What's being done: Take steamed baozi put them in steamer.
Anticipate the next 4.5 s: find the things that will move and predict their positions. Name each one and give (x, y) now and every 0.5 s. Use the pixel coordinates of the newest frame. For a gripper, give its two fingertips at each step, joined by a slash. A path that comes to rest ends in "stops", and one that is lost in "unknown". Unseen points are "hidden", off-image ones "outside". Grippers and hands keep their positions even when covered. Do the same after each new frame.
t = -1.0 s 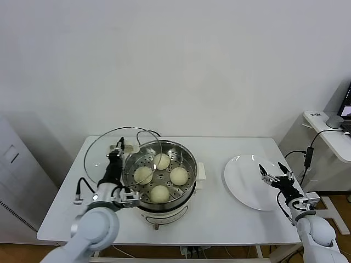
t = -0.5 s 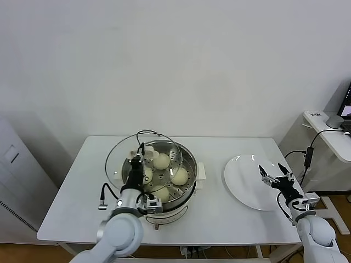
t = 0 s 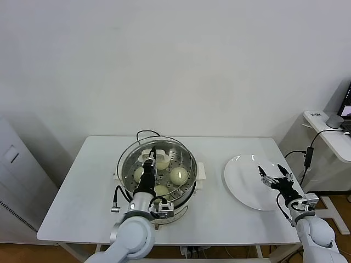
robot's left gripper: (152, 148)/(153, 149) (157, 151)/(157, 152) (159, 152)/(159, 153) (158, 153)/(158, 155) (152, 154)/(156, 164) (124, 135)/(146, 149) (82, 151)/(104, 155) (74, 168)/(94, 168) (76, 174)/(96, 173) (76, 175)/(95, 173)
robot's right gripper: (280, 166)/(262, 167) (279, 167)/(261, 168) (280, 168)/(262, 168) (280, 168)/(262, 169) (280, 170)/(262, 170) (280, 169)/(262, 170) (281, 168)/(262, 168) (282, 169)/(262, 169) (282, 172)/(262, 172) (280, 174)/(260, 173)

